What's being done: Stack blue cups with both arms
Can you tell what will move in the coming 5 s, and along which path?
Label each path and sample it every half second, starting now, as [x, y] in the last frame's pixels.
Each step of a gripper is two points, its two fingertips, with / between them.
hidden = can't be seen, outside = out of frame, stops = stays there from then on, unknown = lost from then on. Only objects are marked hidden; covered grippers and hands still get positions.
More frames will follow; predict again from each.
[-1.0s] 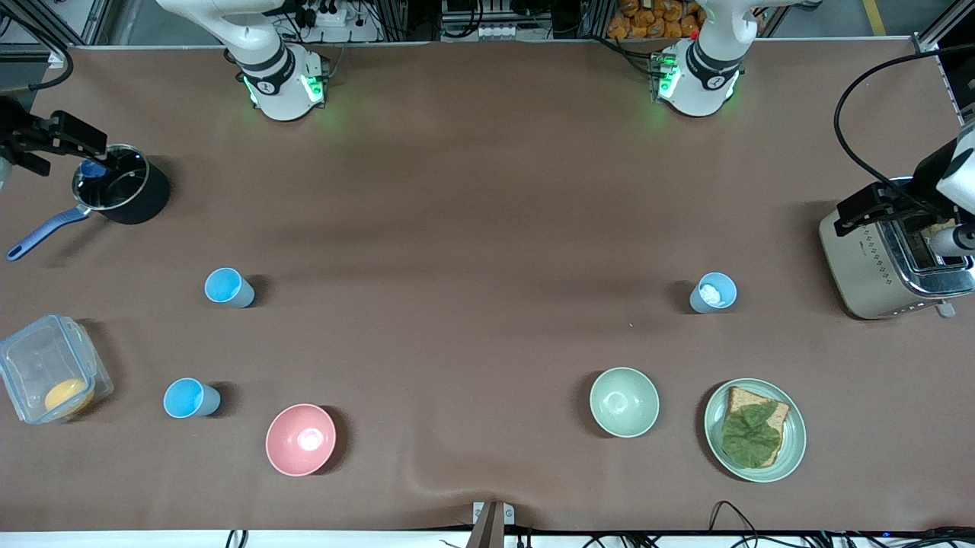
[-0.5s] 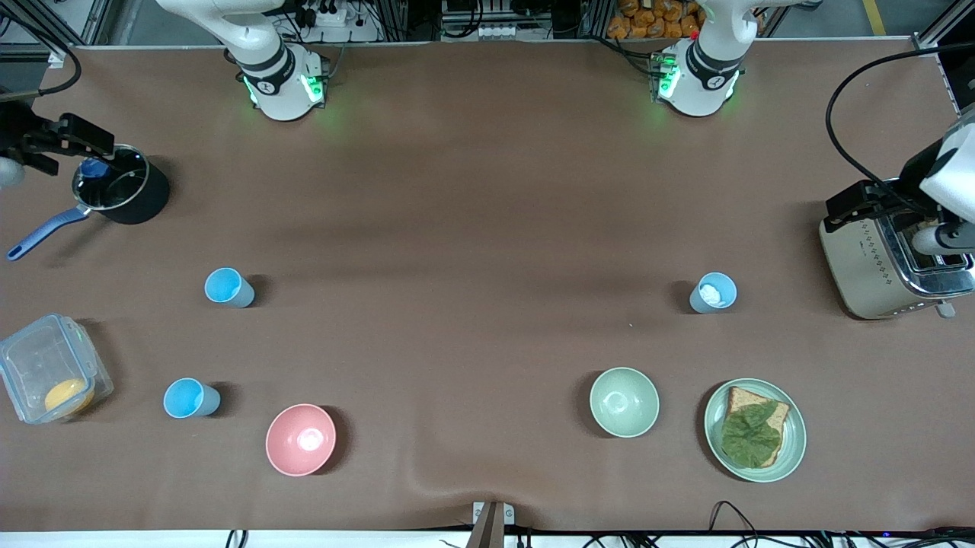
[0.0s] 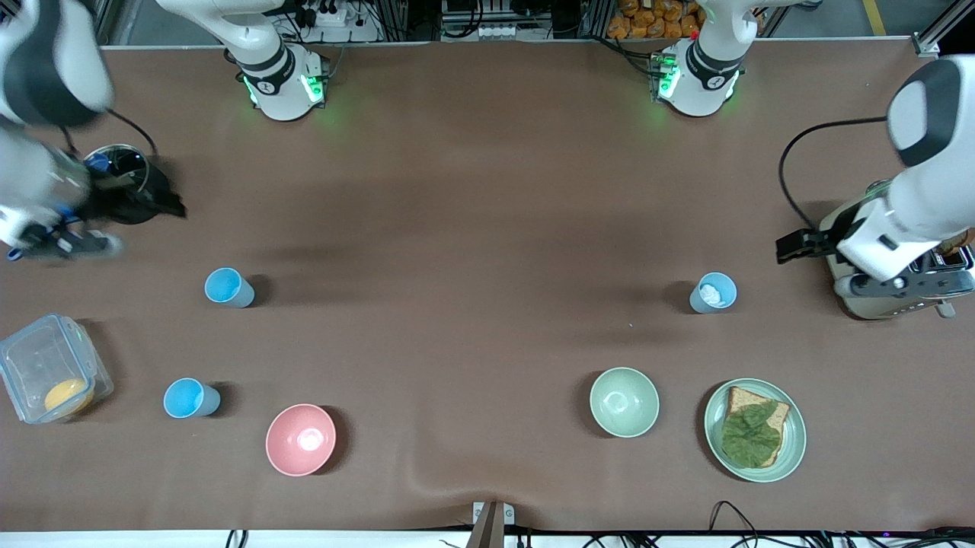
blue cup: [229, 288] [229, 288] [229, 288] [228, 286] [227, 283] [235, 280] [243, 278] [245, 277] [272, 275] [306, 269] [364, 254]
pale blue cup with white contents: [713, 292] [713, 292] [713, 292] [713, 292] [698, 290] [638, 280] [578, 270] [508, 248] [468, 241] stops
robot's left gripper: [782, 258]/[836, 257] [753, 276]/[800, 274] [727, 284]/[770, 283] [721, 291]/[750, 290] [730, 292]/[732, 292] [698, 297]/[699, 297] [612, 276]/[614, 276] [520, 240]/[521, 239] [477, 230]/[478, 230] [462, 240]/[486, 235] [533, 257]/[578, 238]
robot's right gripper: [131, 214]/[180, 210] [174, 276]/[215, 273] [191, 288]/[224, 285] [210, 289]/[215, 288] [208, 283]/[209, 283] [225, 278]/[226, 278] [227, 278]/[228, 278] [228, 277]/[229, 277] [260, 273]/[261, 273] [285, 267]/[287, 267] [346, 249]/[347, 250]

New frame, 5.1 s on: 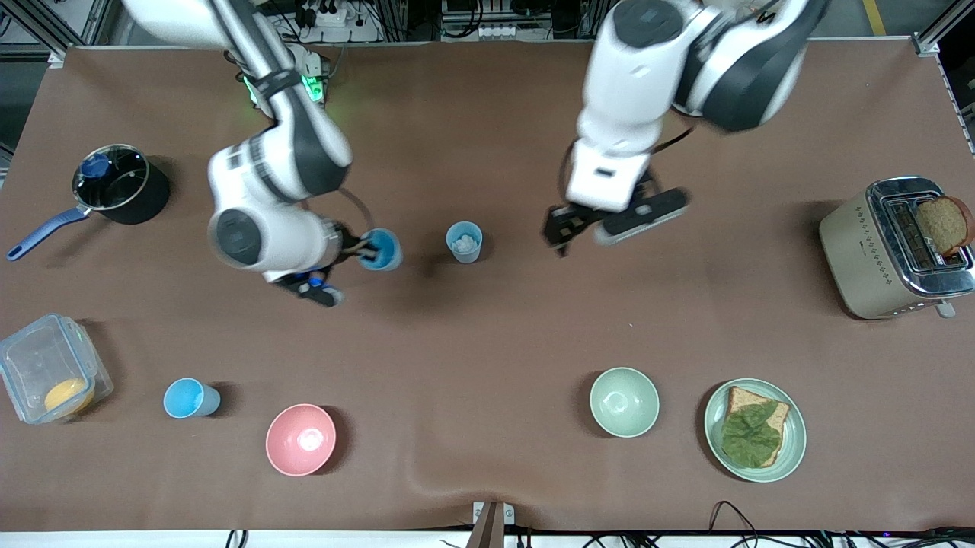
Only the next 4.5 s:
blue cup: [379, 250] [444, 232] [463, 231] stops
robot's left gripper: [563, 251]/[610, 231] [704, 208]/[767, 193] [793, 221]/[856, 211] [799, 228]/[860, 218] [793, 229]/[854, 220] [790, 232]/[850, 222] [794, 227]/[855, 218] [791, 229]/[852, 220] [807, 226]/[872, 222] [807, 215]/[874, 212]
robot's right gripper: [367, 243]/[369, 244] [430, 223]/[431, 224] [450, 222]/[452, 223] [442, 221]/[455, 227] [342, 233]/[385, 244] [229, 224]/[277, 223] [103, 199]/[160, 191] [55, 181]/[116, 176] stops

